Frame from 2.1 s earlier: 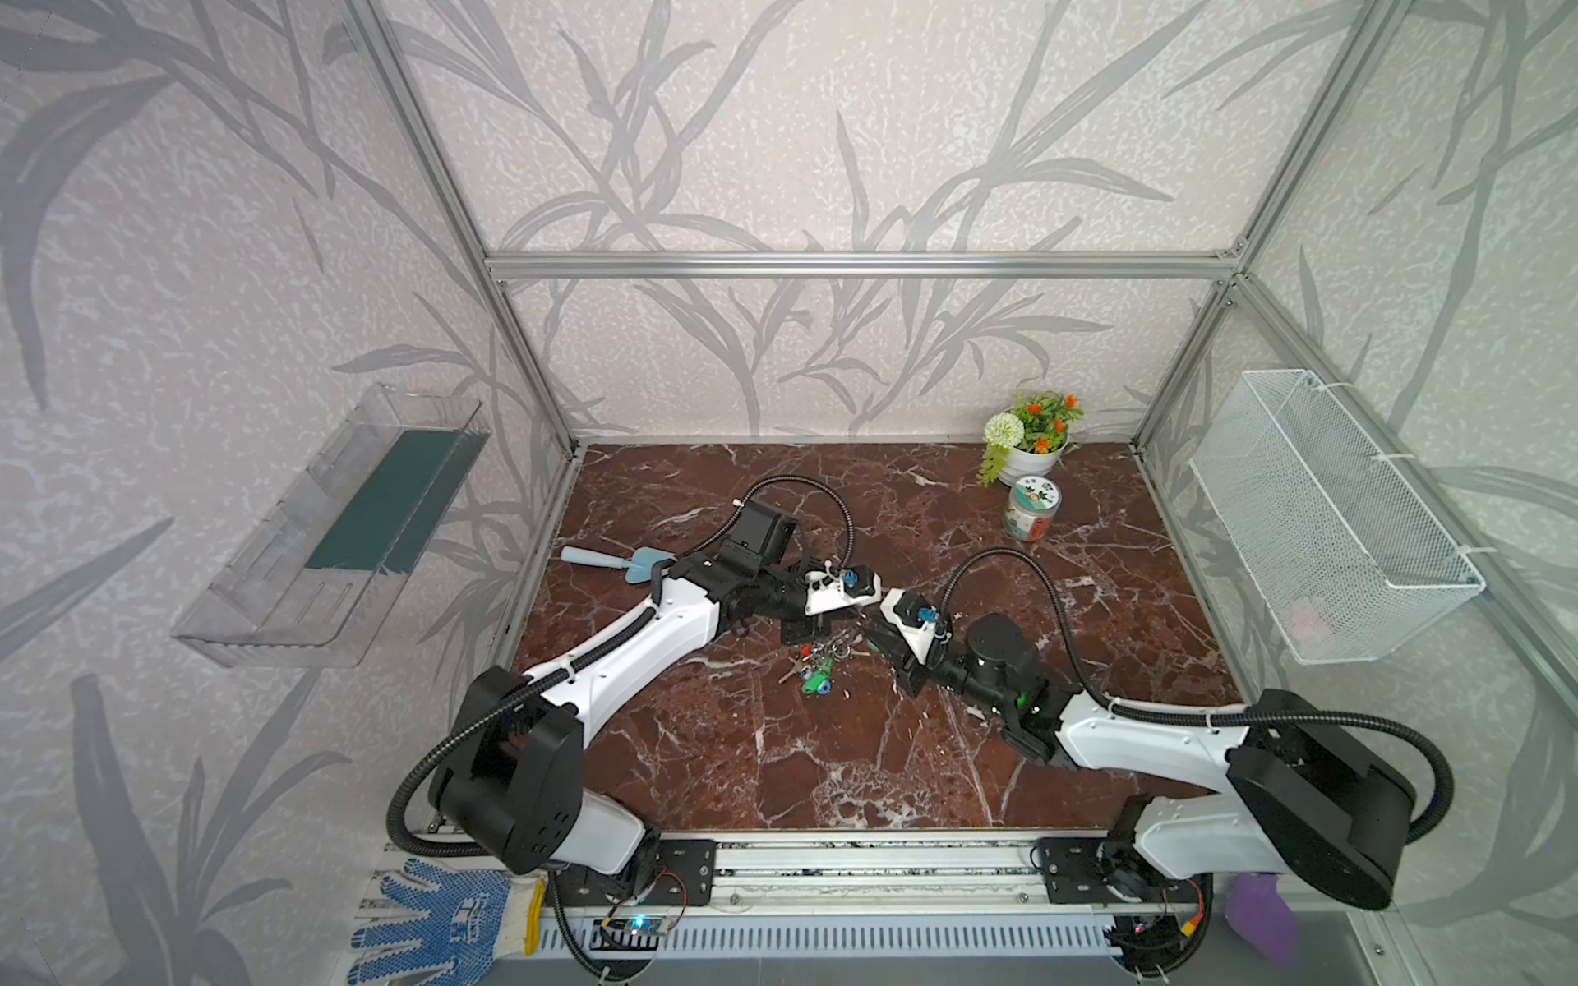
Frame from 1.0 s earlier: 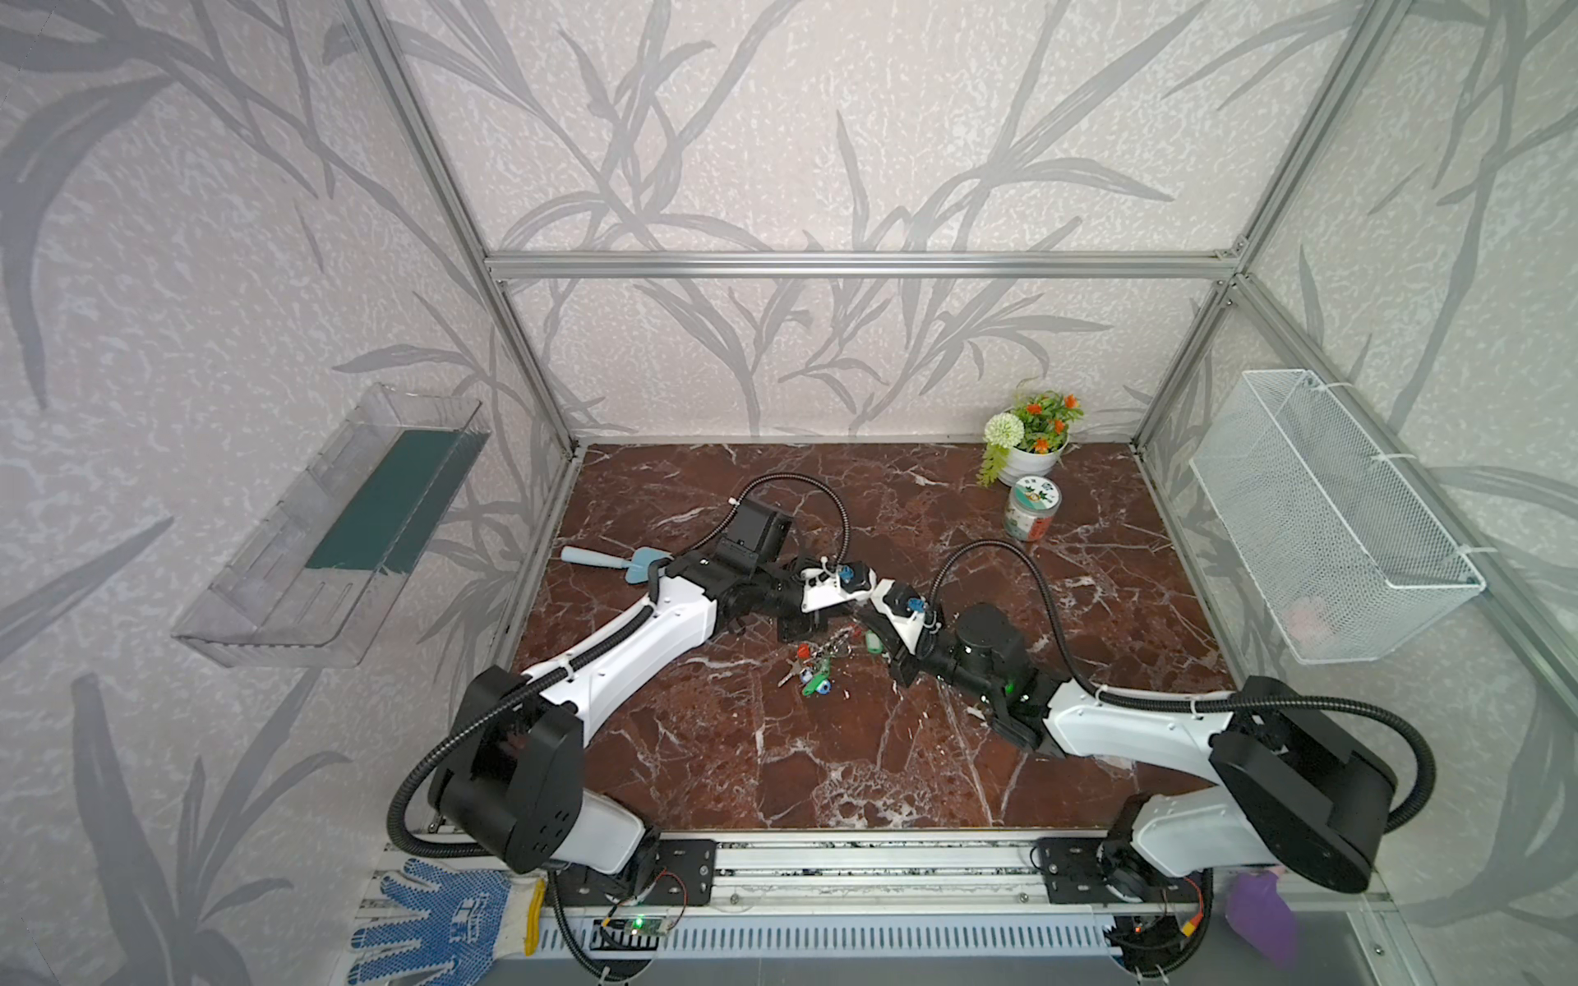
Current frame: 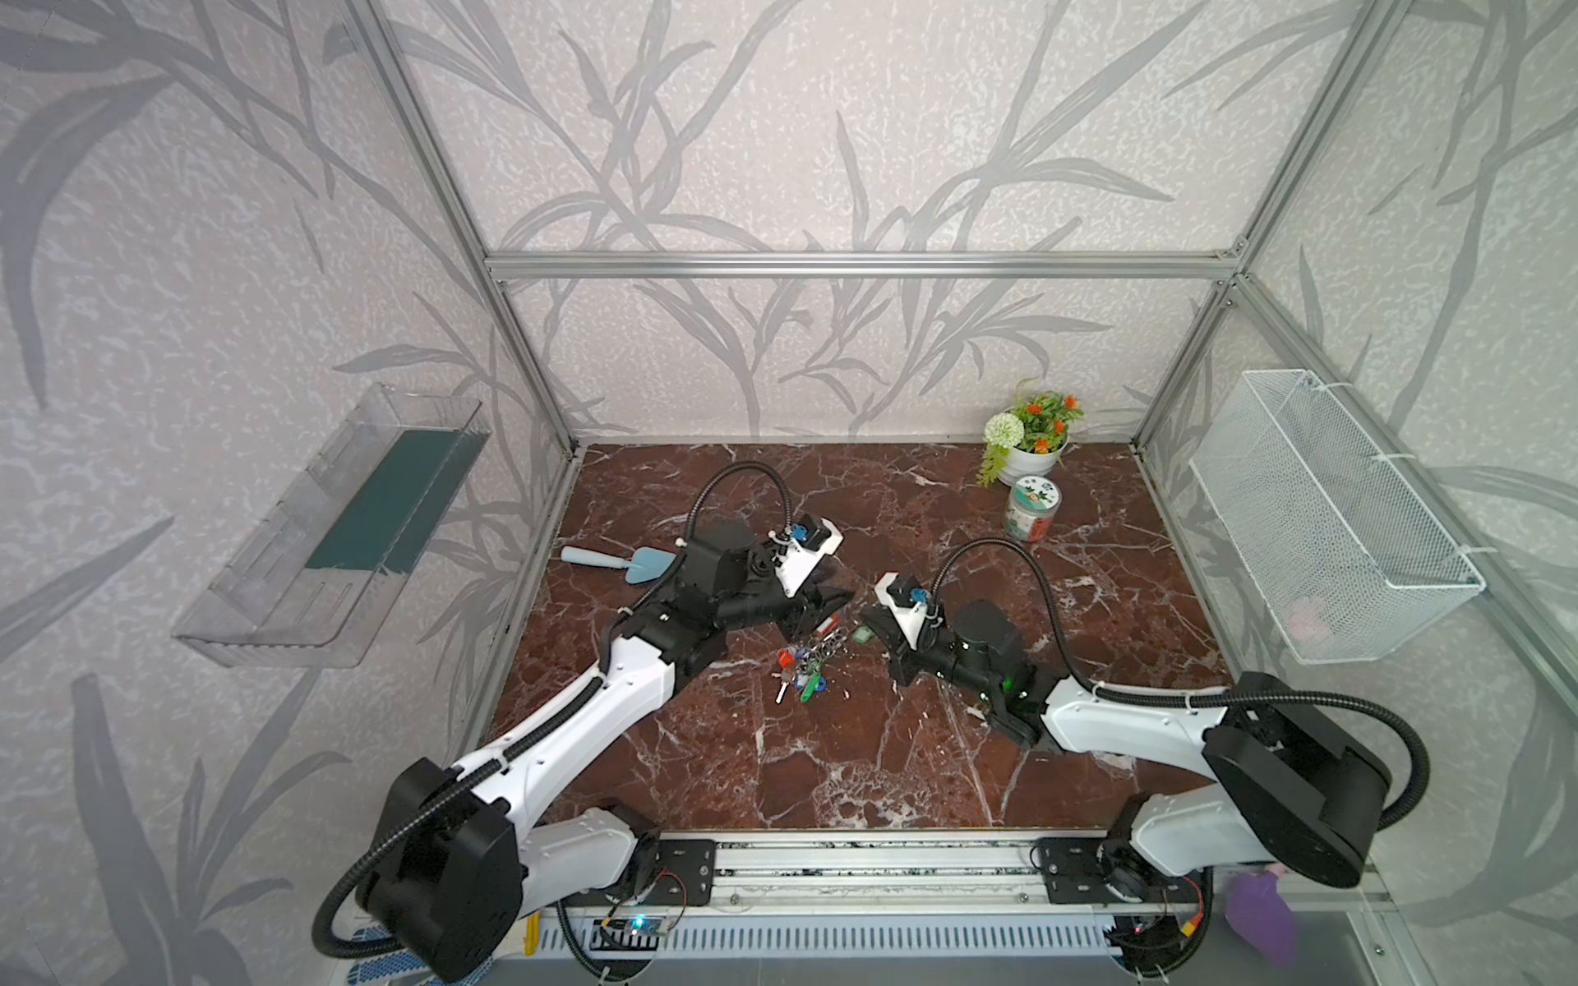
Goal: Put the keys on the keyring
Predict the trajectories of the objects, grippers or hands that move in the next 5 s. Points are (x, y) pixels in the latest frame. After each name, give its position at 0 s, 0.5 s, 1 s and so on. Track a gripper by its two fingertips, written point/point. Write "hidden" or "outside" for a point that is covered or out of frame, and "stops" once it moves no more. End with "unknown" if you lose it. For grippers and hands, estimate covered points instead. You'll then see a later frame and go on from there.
keyring with coloured key tags: (824, 651) (831, 649) (854, 640) (865, 634) (863, 632) (863, 631) (864, 631) (868, 634) (870, 636) (873, 630) (889, 614)
left gripper: (853, 592)/(846, 606) (847, 601)/(838, 618) (857, 599)/(850, 612) (868, 593)/(862, 606) (876, 588)/(869, 604) (881, 586)/(870, 604) (882, 584)/(870, 600) (875, 585)/(870, 594) (875, 587)/(870, 594) (875, 582)/(870, 591) (889, 567)/(884, 577)
right gripper: (863, 609)/(858, 616) (869, 605)/(866, 612) (880, 590)/(877, 597) (885, 580)/(883, 588) (885, 577)/(883, 587) (885, 577)/(883, 587) (885, 580)/(883, 590) (885, 584)/(883, 594) (883, 584)/(885, 597) (923, 563)/(925, 580) (950, 556)/(951, 575)

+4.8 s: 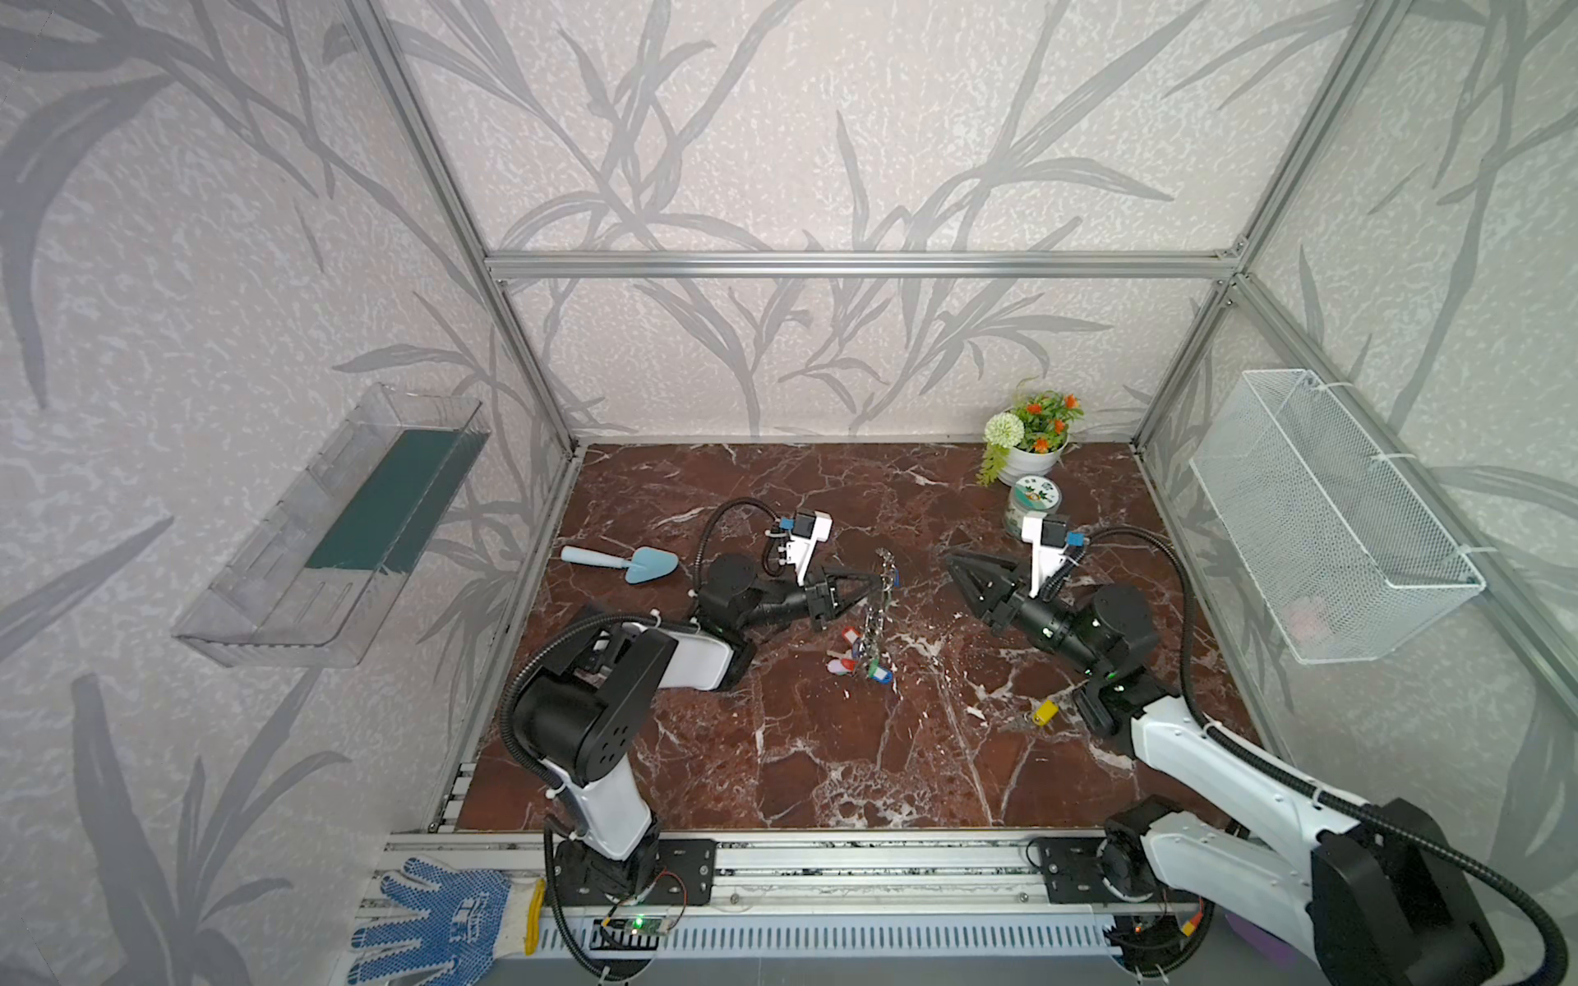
keyring with coloured key tags: (875, 626) (893, 609) (882, 624) (878, 643) (885, 636) (890, 638) (891, 644) (886, 659) (887, 652) (887, 636) (887, 631)
left gripper: (875, 579)/(870, 589) (895, 560)/(890, 569) (886, 565)/(881, 572) (890, 590)/(885, 597) (892, 594)/(887, 601) (896, 598)/(891, 605) (897, 599)/(893, 606) (896, 599)/(891, 606) (898, 592)/(889, 604) (878, 600)/(868, 613) (845, 605)/(835, 621)
right gripper: (947, 550)/(949, 569) (952, 562)/(950, 581) (950, 569)/(945, 589) (922, 585)/(917, 612) (904, 591)/(901, 616) (901, 595)/(898, 618) (898, 597)/(897, 619) (896, 601)/(896, 616) (895, 603)/(895, 612) stops

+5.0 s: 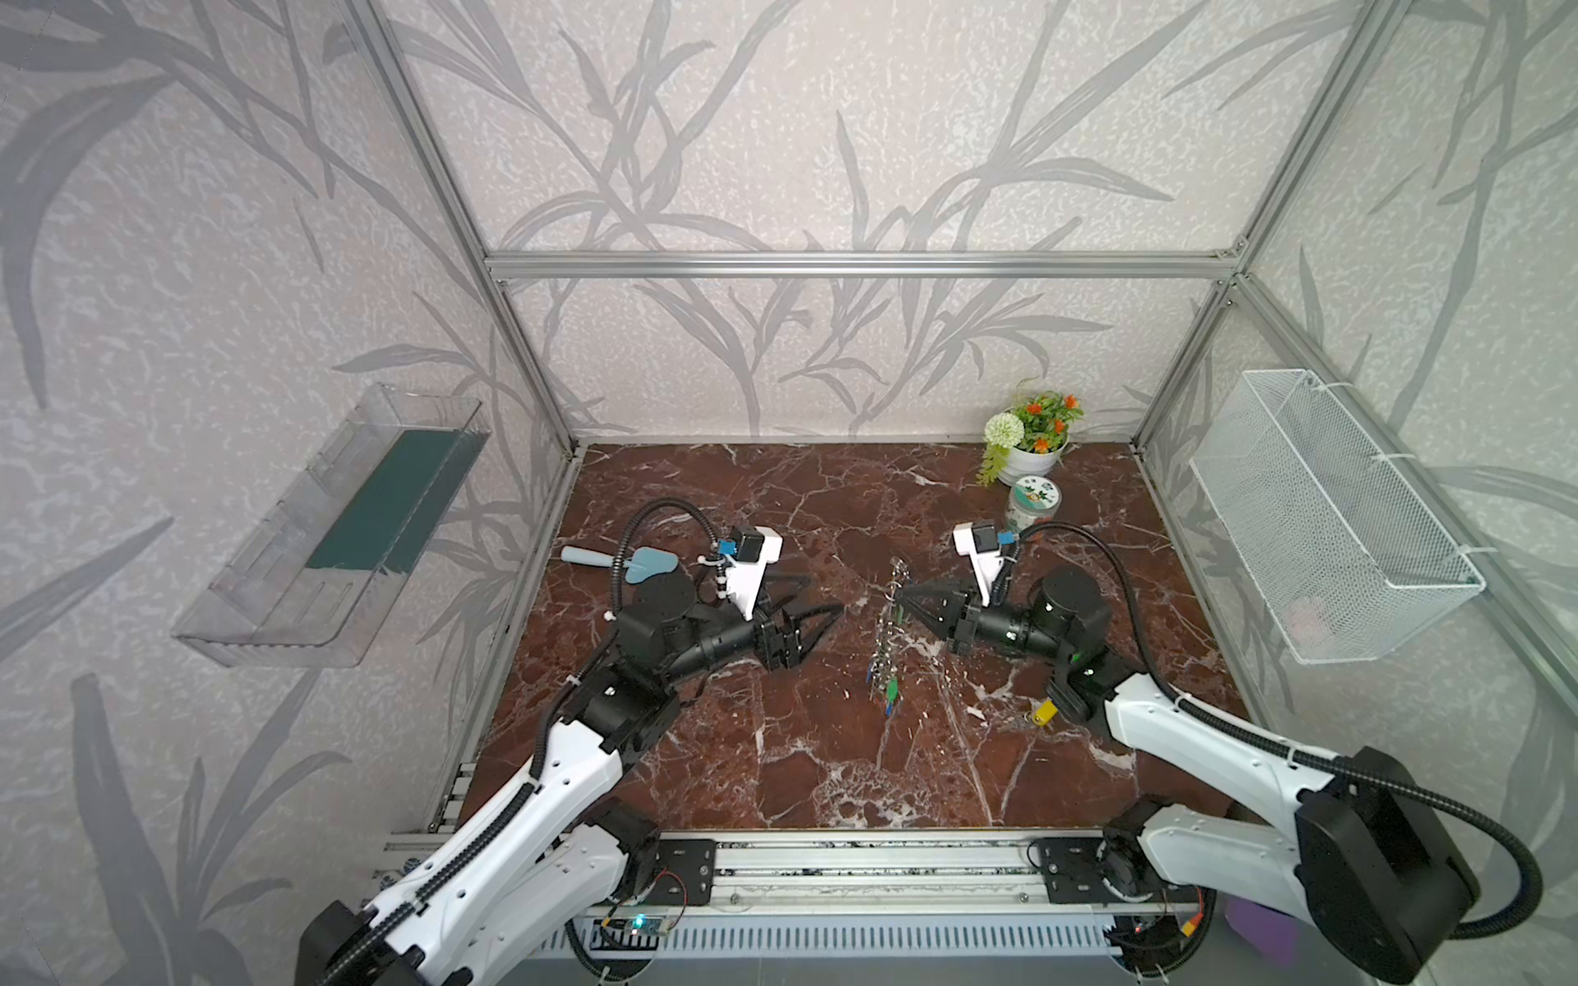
keyring with coloured key tags: (888, 631) (892, 629) (875, 651) (869, 667) (866, 679) (865, 678) (873, 673) (939, 621) (991, 609) stops
left gripper: (843, 604)/(833, 621) (839, 610)/(827, 630) (836, 631)/(824, 648) (838, 631)/(826, 648) (840, 627)/(828, 646) (838, 624)/(826, 643) (856, 631)/(843, 648) (939, 690)/(927, 703) (1002, 707)/(989, 720) (1014, 707)/(1000, 721) (1028, 712)/(1012, 728)
right gripper: (895, 589)/(895, 599) (899, 583)/(899, 592) (890, 611)/(890, 619) (882, 628)/(882, 635) (876, 639)/(876, 647) (875, 634)/(875, 641) (902, 619)/(900, 626) (981, 577)/(976, 584) (1019, 572)/(1014, 579) stops

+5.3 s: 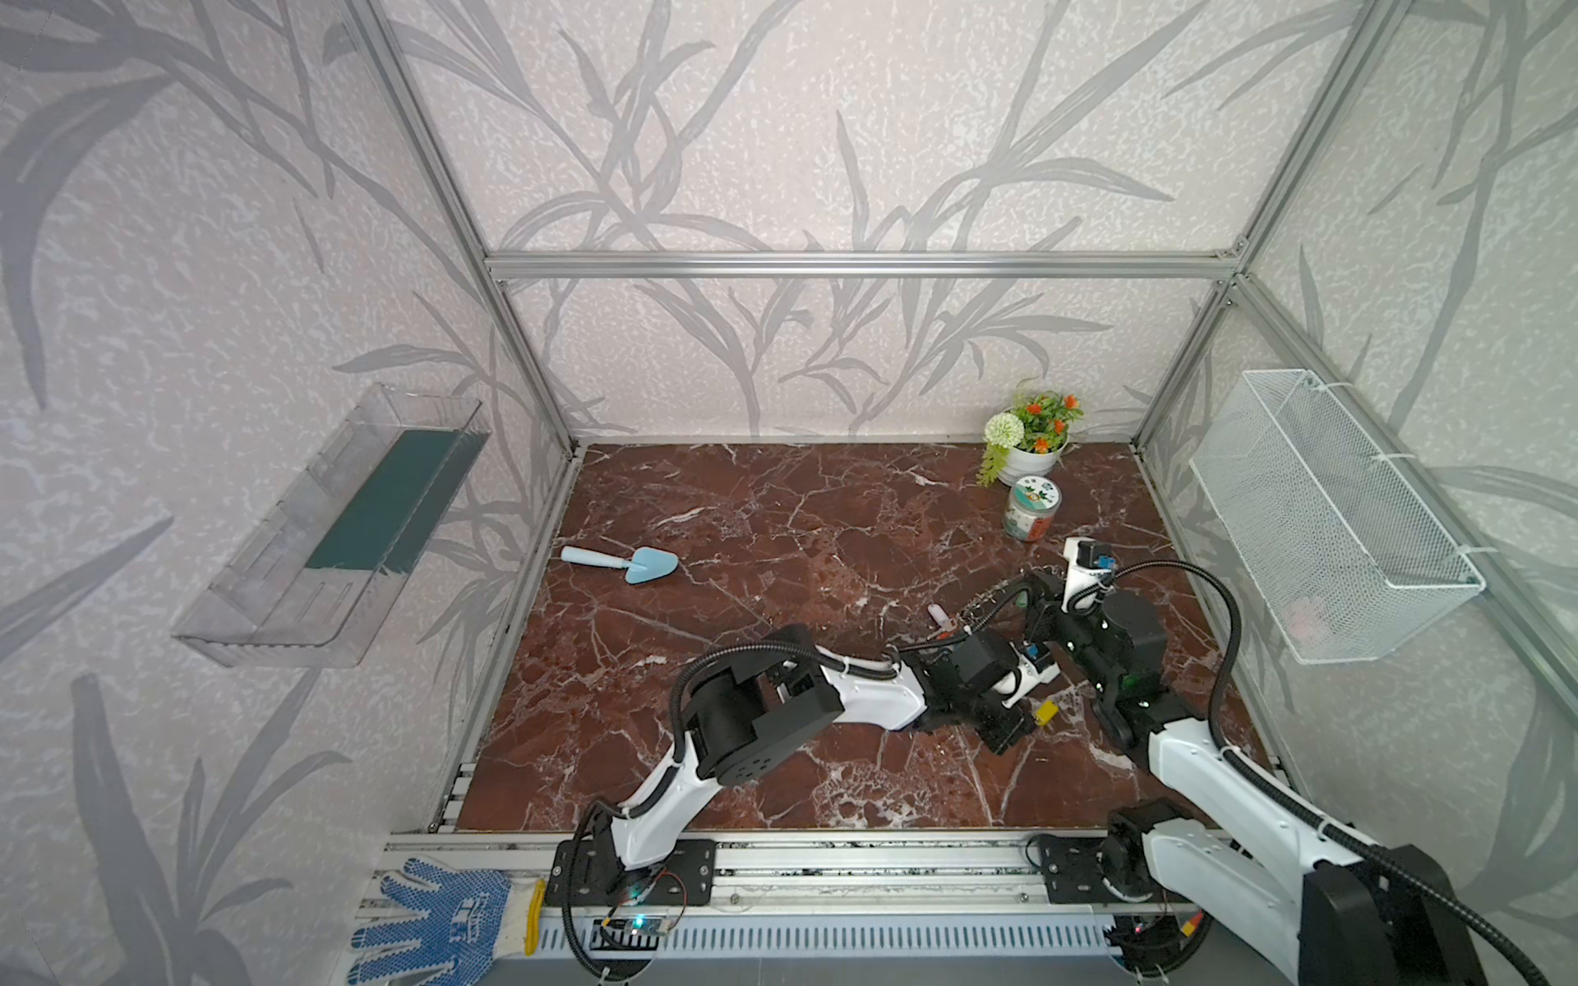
key with yellow tag: (1041, 715) (1043, 712) (1033, 718) (994, 742) (994, 742) hidden hidden hidden hidden hidden hidden
left gripper: (1035, 717)/(1018, 735) (1041, 715)/(1023, 732) (1027, 717)/(1012, 732) (981, 735)/(967, 749) (960, 725)/(947, 743) (986, 723)/(972, 741) (1000, 728)/(987, 744) (1006, 733)/(996, 747) (972, 739)/(963, 751) (938, 745)/(930, 755) (923, 749)/(915, 756)

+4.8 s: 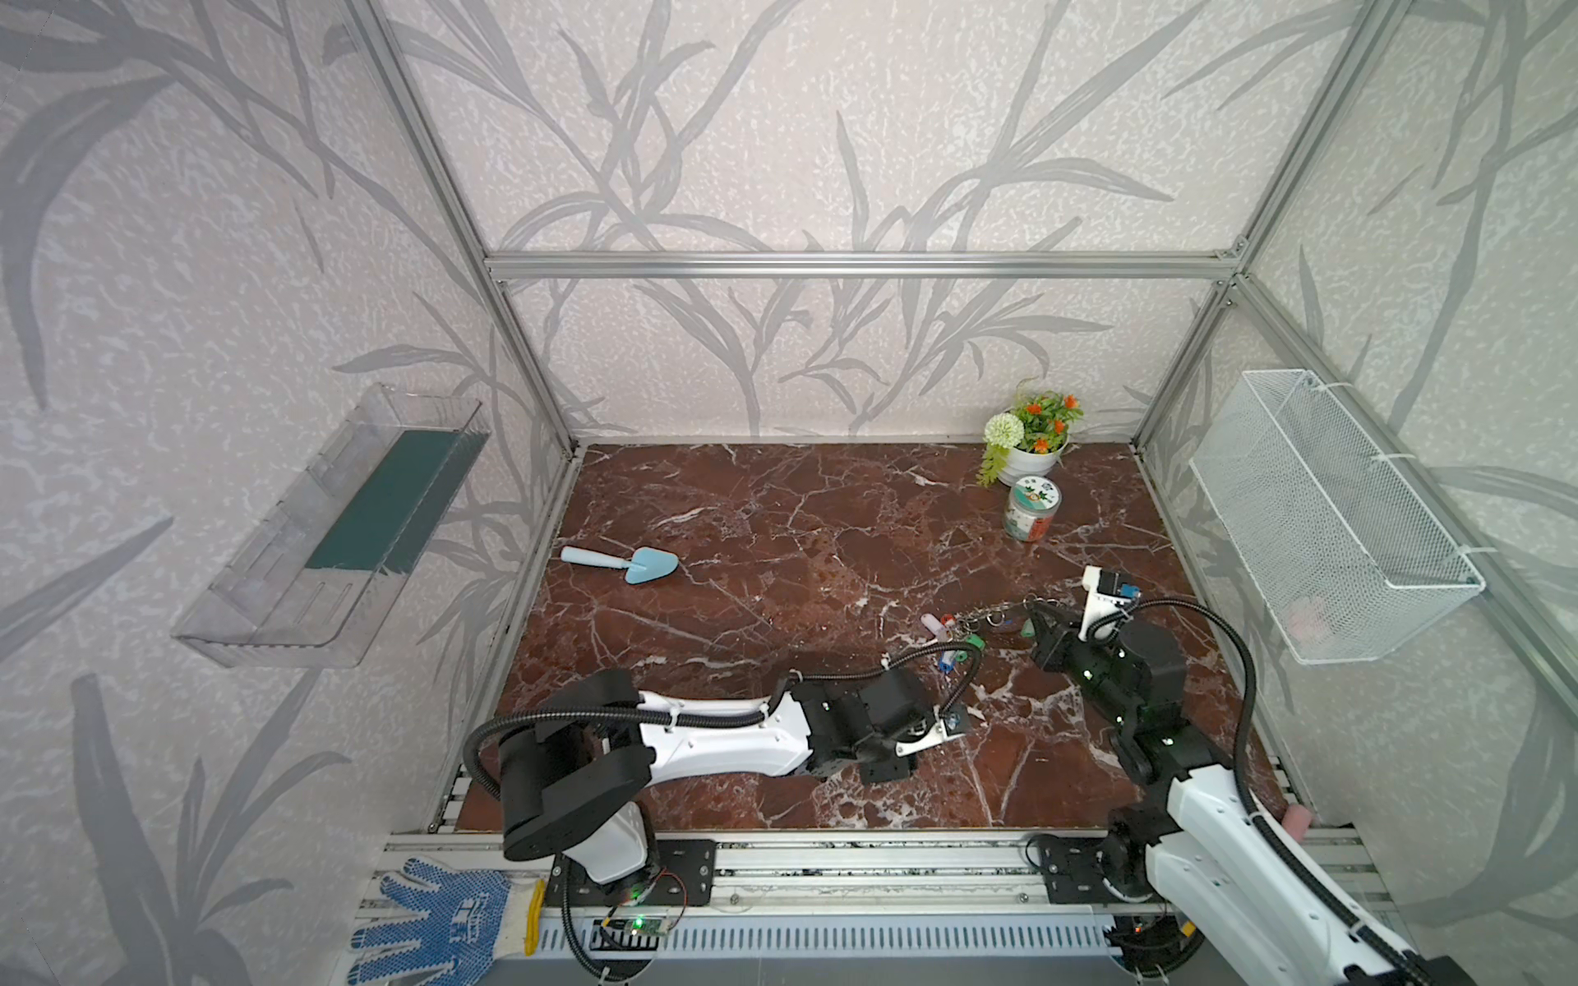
keyring with coloured key tags: (974, 629) (972, 629) (971, 629) (971, 629) (971, 629) (971, 629) (970, 629) (938, 647) (910, 673) stops
key with yellow tag: hidden hidden hidden hidden hidden hidden hidden (878, 646) (879, 641) (894, 646) (910, 645)
left gripper: (917, 749)/(910, 757) (931, 748)/(923, 755) (938, 748)/(931, 756) (941, 748)/(933, 755) (942, 747)/(934, 754) (940, 743)/(932, 750) (910, 703)/(902, 710) (888, 652)/(883, 660) (880, 625)/(875, 633) (894, 629)/(889, 637) (912, 629)/(907, 637)
right gripper: (1031, 599)/(1026, 606) (1031, 599)/(1026, 606) (1031, 599)/(1026, 606) (1031, 599)/(1026, 606) (1031, 599)/(1026, 606) (1031, 599)/(1026, 606) (1021, 605)/(1018, 612) (976, 617)/(974, 625) (939, 630)/(936, 638) stops

